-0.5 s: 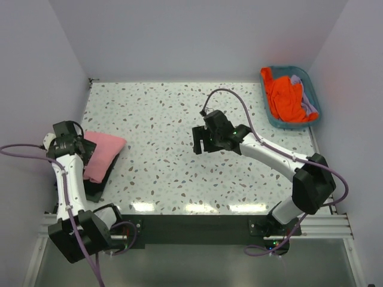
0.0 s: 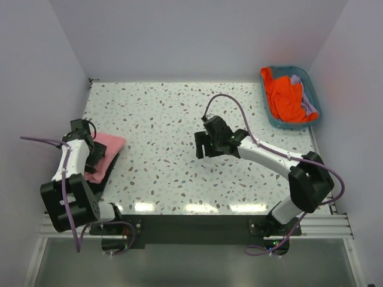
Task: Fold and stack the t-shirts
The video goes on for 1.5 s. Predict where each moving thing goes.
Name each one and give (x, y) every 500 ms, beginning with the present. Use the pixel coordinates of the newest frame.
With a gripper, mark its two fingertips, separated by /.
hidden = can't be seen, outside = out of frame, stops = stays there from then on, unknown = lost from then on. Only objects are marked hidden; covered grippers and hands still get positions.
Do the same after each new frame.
robot's left gripper: (95, 172)/(102, 157) (91, 175)/(98, 157) (116, 143)/(133, 130) (167, 153)/(187, 152)
robot's right gripper: (197, 156)/(211, 153) (200, 159)/(214, 157) (204, 149)/(221, 147) (215, 147)/(233, 146)

